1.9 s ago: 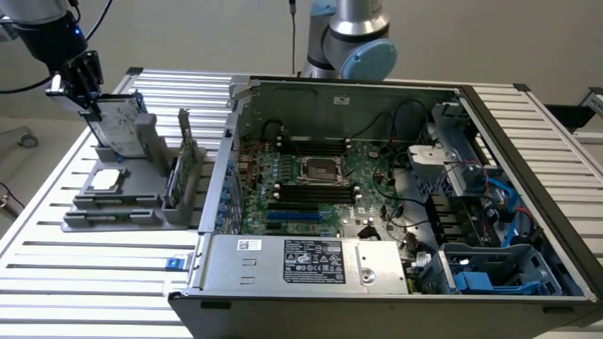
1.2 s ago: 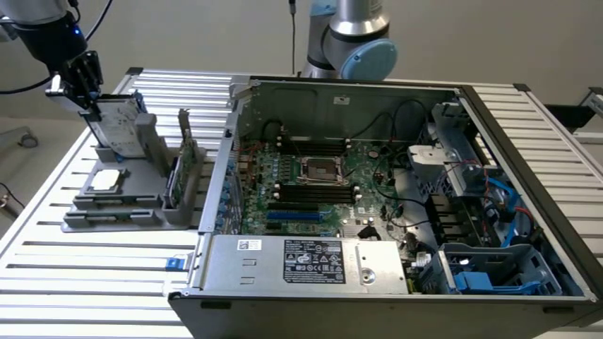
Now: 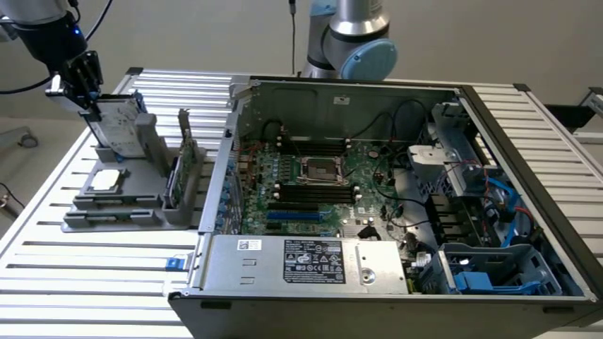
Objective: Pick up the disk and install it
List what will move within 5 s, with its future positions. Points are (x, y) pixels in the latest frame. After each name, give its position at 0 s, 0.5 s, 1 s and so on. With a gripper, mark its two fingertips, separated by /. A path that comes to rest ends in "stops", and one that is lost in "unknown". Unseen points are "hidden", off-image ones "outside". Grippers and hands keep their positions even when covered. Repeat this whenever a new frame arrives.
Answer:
hard disk in blue caddy: (122, 127) (119, 122) (115, 114) (109, 104) (113, 92) (116, 80) (120, 68) (125, 57) (134, 47) (144, 37) (156, 31)
gripper: (103, 115)/(99, 123) (101, 112)/(97, 120) (96, 101)/(91, 109) (90, 91)/(86, 99) (87, 79)/(82, 87) (89, 68)/(84, 75) (94, 55)/(89, 63) (102, 42)/(97, 49) (111, 29)/(106, 36) (120, 18)/(116, 25) (131, 8)/(126, 15)

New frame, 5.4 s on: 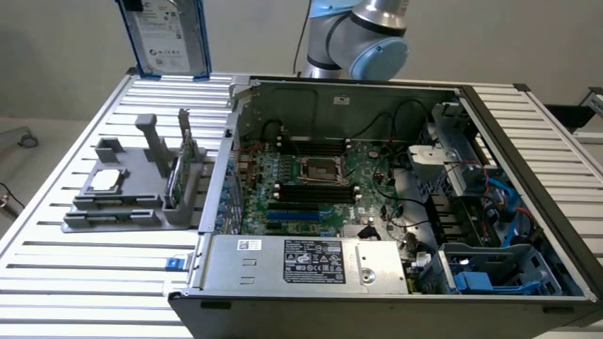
hard disk in blue caddy: (166, 29) (176, 32) (187, 34) (201, 37) (213, 40) (222, 44) (231, 47) (243, 51) (255, 55) (269, 60) (285, 65)
gripper: (141, 7)/(137, 14) (153, 8)/(150, 15) (162, 11)/(159, 19) (177, 14)/(174, 22) (193, 16)/(191, 24) (201, 19)/(199, 28) (207, 25)/(205, 33) (218, 30)/(217, 39) (231, 35)/(230, 44) (245, 39)/(245, 49) (261, 44)/(261, 54)

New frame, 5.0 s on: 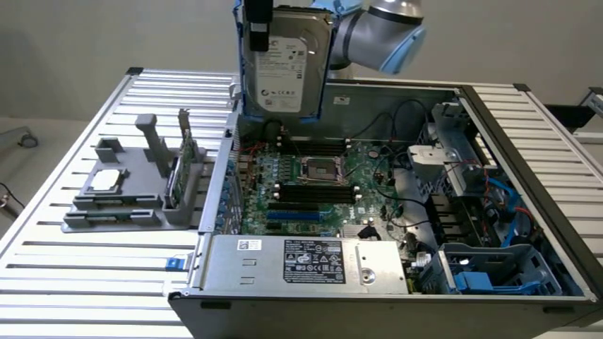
hard disk in blue caddy: (285, 65) (302, 70) (320, 75) (337, 80) (356, 85) (375, 90) (394, 96) (412, 102) (430, 109) (444, 118) (454, 128)
gripper: (261, 44)/(261, 54) (276, 49)/(277, 59) (293, 54)/(294, 65) (310, 59)/(312, 70) (328, 64)/(331, 76) (347, 70)/(350, 81) (366, 75)/(370, 87) (384, 81)/(390, 93) (401, 87)/(408, 100) (413, 96)/(421, 110) (422, 107)/(430, 122)

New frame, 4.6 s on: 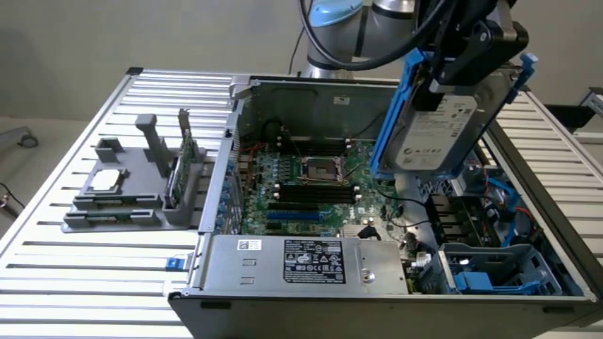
hard disk in blue caddy: (447, 120) (456, 130) (465, 141) (474, 153) (488, 164) (505, 174) (525, 181) (541, 187) (546, 190) (546, 192) (549, 194)
gripper: (415, 98)/(422, 112) (424, 109)/(432, 125) (432, 120)/(441, 137) (441, 132)/(451, 150) (454, 143)/(465, 163) (473, 153)/(486, 173) (497, 160)/(511, 181) (513, 165)/(528, 186) (517, 168)/(531, 190) (516, 170)/(530, 192) (521, 173)/(534, 195)

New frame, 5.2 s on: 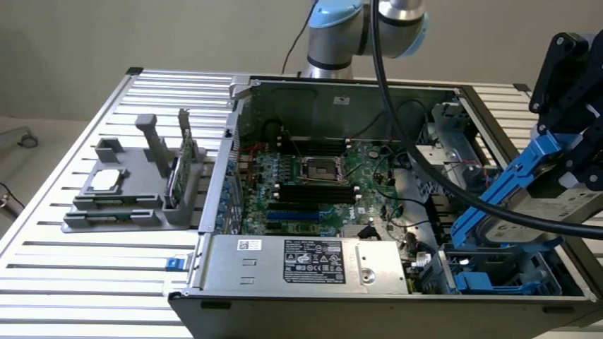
hard disk in blue caddy: (552, 196) (554, 198) (554, 198) (554, 198) (554, 198) (554, 198) (554, 199) (553, 201) (551, 203) (550, 205) (548, 210)
gripper: (523, 174)/(536, 196) (527, 176)/(539, 198) (527, 176)/(540, 198) (527, 177)/(540, 198) (527, 177)/(540, 198) (527, 177)/(540, 198) (527, 177)/(540, 198) (526, 179)/(539, 200) (525, 181)/(537, 202) (523, 185)/(535, 207) (522, 190)/(533, 212)

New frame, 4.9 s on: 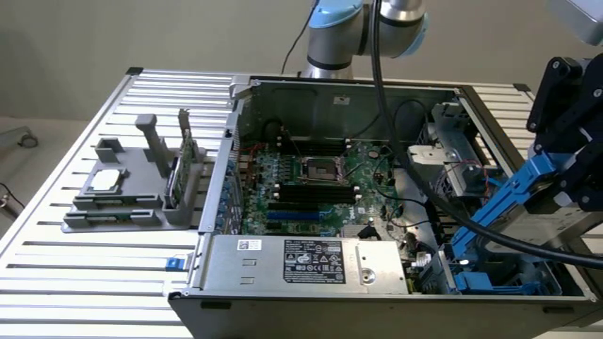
hard disk in blue caddy: (548, 209) (548, 212) (547, 215) (546, 218) (544, 220) (542, 222) (540, 224) (538, 226) (536, 228) stops
gripper: (522, 189)/(534, 211) (522, 193)/(534, 215) (521, 195)/(533, 217) (520, 198)/(532, 220) (519, 200)/(530, 222) (517, 202)/(529, 225) (517, 205)/(528, 227) (514, 207)/(526, 230) (512, 210)/(523, 232) stops

